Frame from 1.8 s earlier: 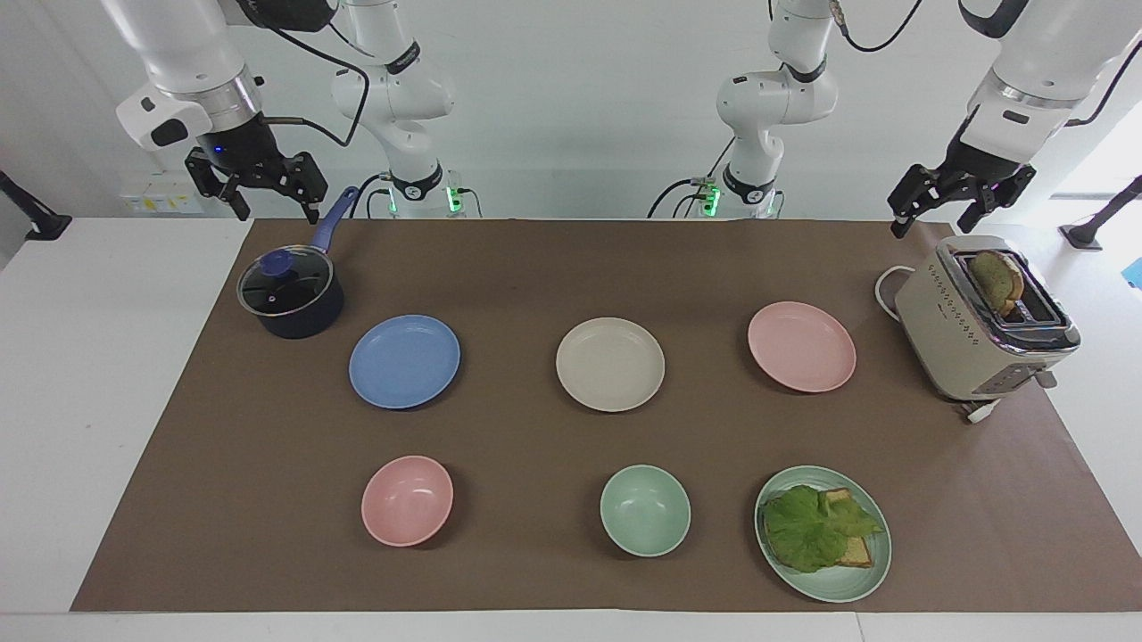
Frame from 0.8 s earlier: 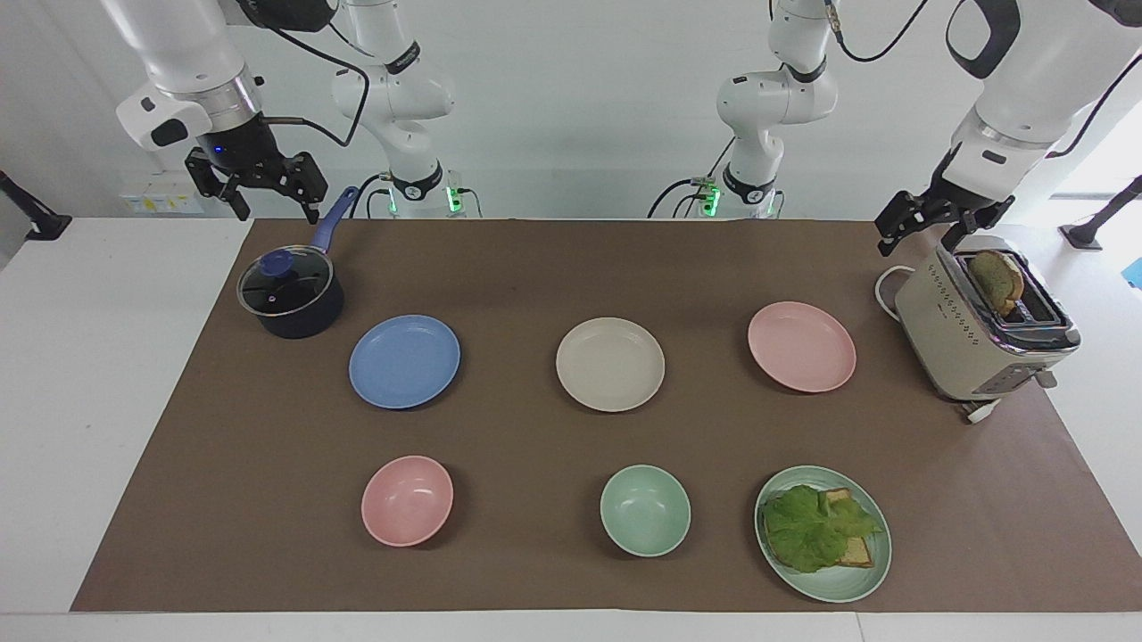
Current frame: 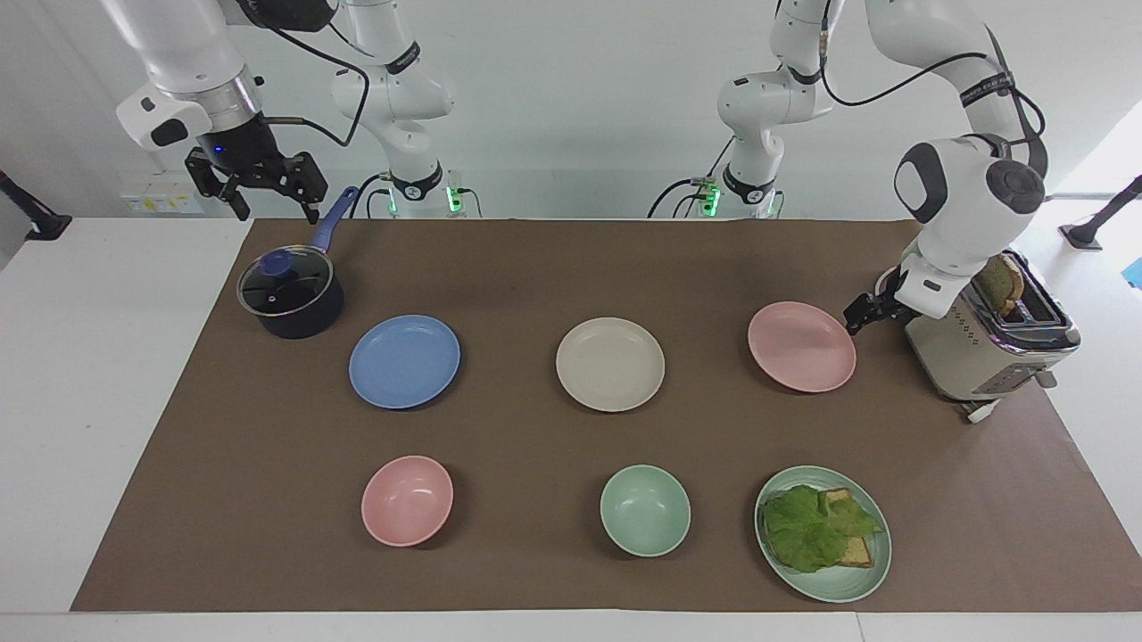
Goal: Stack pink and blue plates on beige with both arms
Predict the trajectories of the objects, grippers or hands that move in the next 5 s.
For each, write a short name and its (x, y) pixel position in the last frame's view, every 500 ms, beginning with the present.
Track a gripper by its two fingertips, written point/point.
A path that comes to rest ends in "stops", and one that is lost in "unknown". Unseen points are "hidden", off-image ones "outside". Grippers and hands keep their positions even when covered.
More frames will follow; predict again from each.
pink plate: (801, 346) (801, 346) (801, 346) (792, 341) (751, 331) (689, 330) (642, 334) (604, 345) (608, 358) stops
robot's left gripper: (840, 342)/(884, 334) (825, 344)/(866, 336) (837, 339)/(845, 337) (846, 317)/(848, 317) (803, 317)/(805, 317) (718, 324)/(720, 324) (655, 328)/(657, 328) (654, 342)/(656, 342) (648, 345)/(661, 344) (647, 346)/(685, 344) (737, 346)/(781, 343)

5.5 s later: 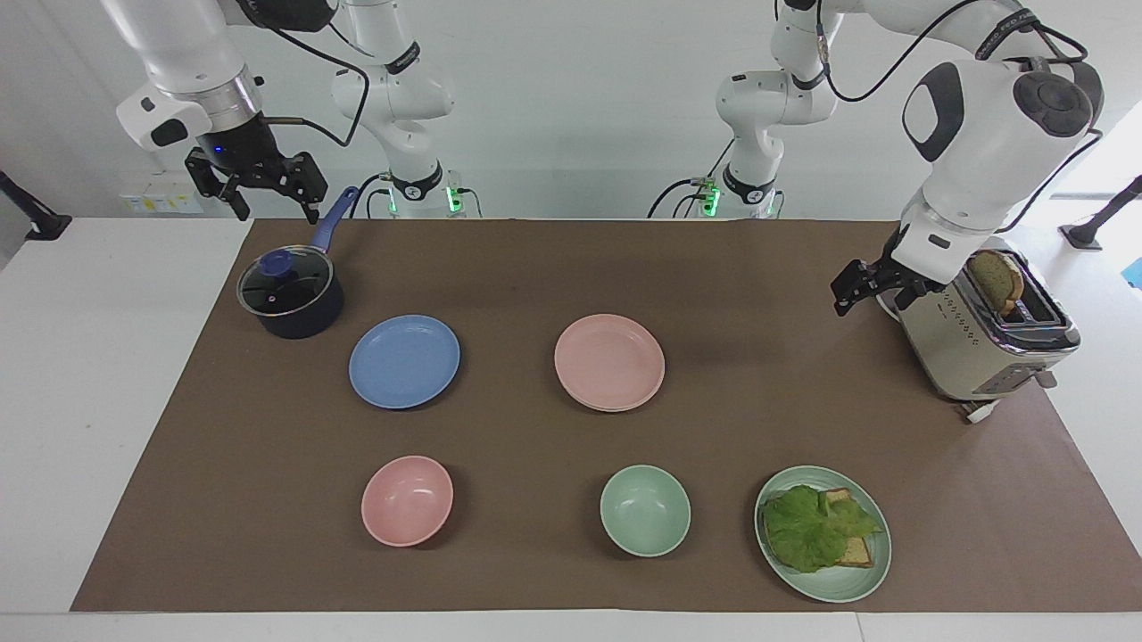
robot's left gripper: (843, 311)/(898, 304) (864, 293)/(922, 286) stops
robot's right gripper: (247, 215)/(311, 219) (247, 215)/(311, 219) (247, 215)/(311, 219) (247, 215)/(311, 219) (247, 215)/(311, 219) (255, 211)/(319, 212) (257, 207)/(321, 207) (288, 303)/(346, 303) (322, 360)/(373, 357) (335, 368)/(379, 364) (351, 370)/(359, 369)

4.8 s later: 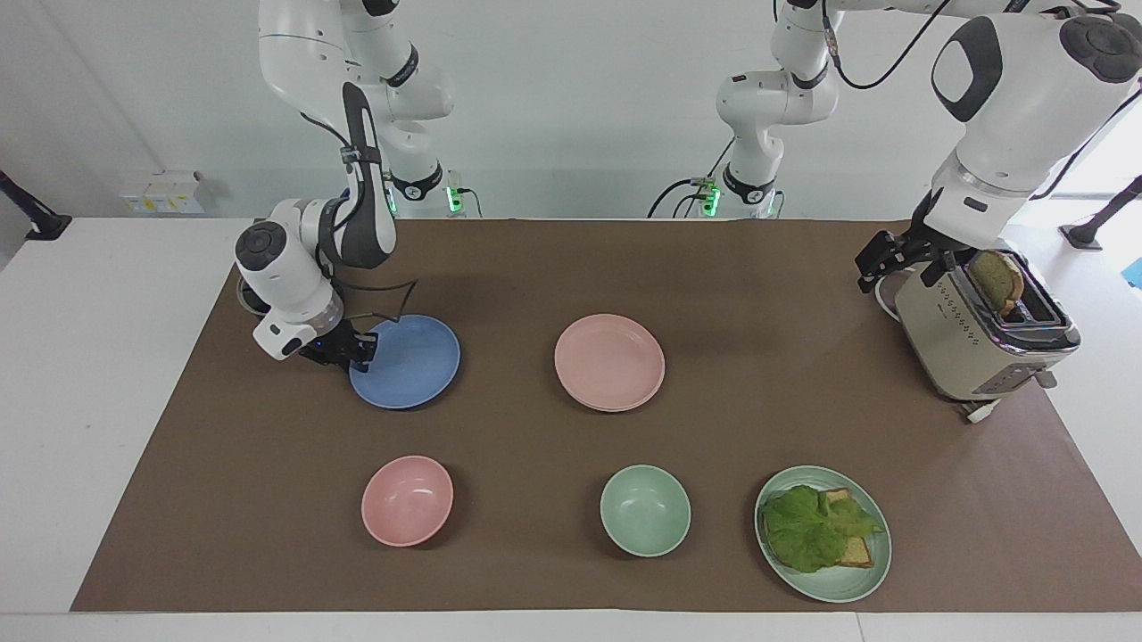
blue plate: (403, 360) (403, 362) (425, 328) (462, 326) (537, 328) (600, 338) (609, 343) (610, 351) (609, 359) stops
robot's right gripper: (347, 370)/(365, 368) (349, 363)/(353, 363) (369, 326)/(372, 325) (470, 320)/(473, 320) (528, 325)/(532, 325) (546, 335)/(549, 335) (560, 341)/(563, 341) (557, 349)/(560, 348) (549, 356)/(561, 354) (529, 355)/(577, 350) (443, 342)/(498, 343)

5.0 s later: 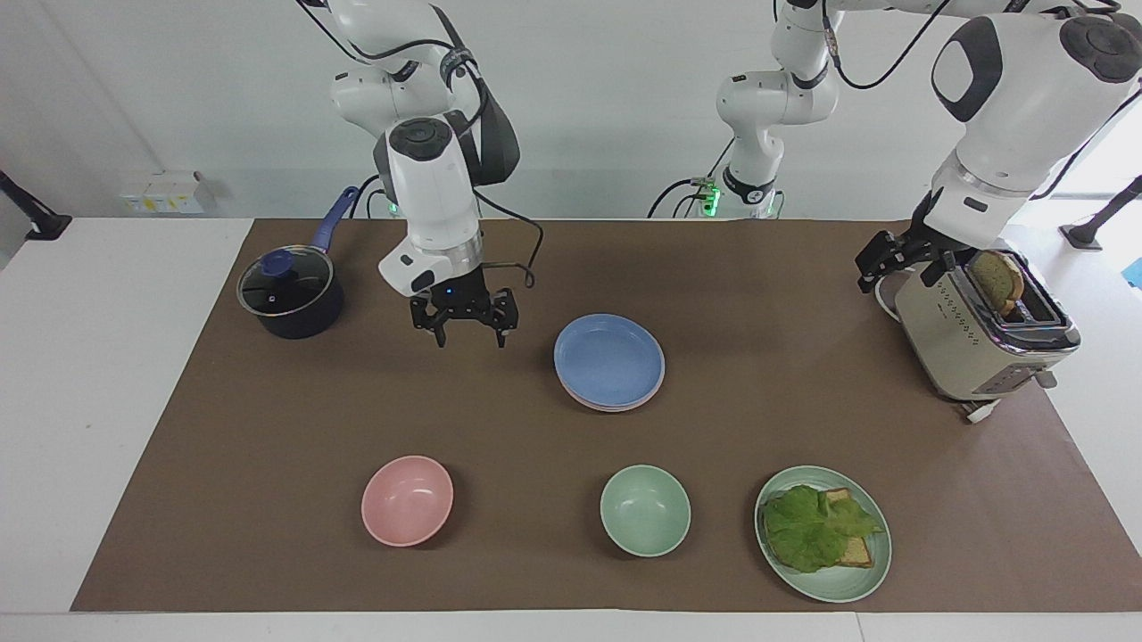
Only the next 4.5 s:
robot's right gripper: (446, 345)/(501, 345) (421, 301)/(480, 303) (389, 246)/(452, 251) (347, 223)/(410, 231) (289, 207)/(351, 215) (270, 212)/(333, 215) stops

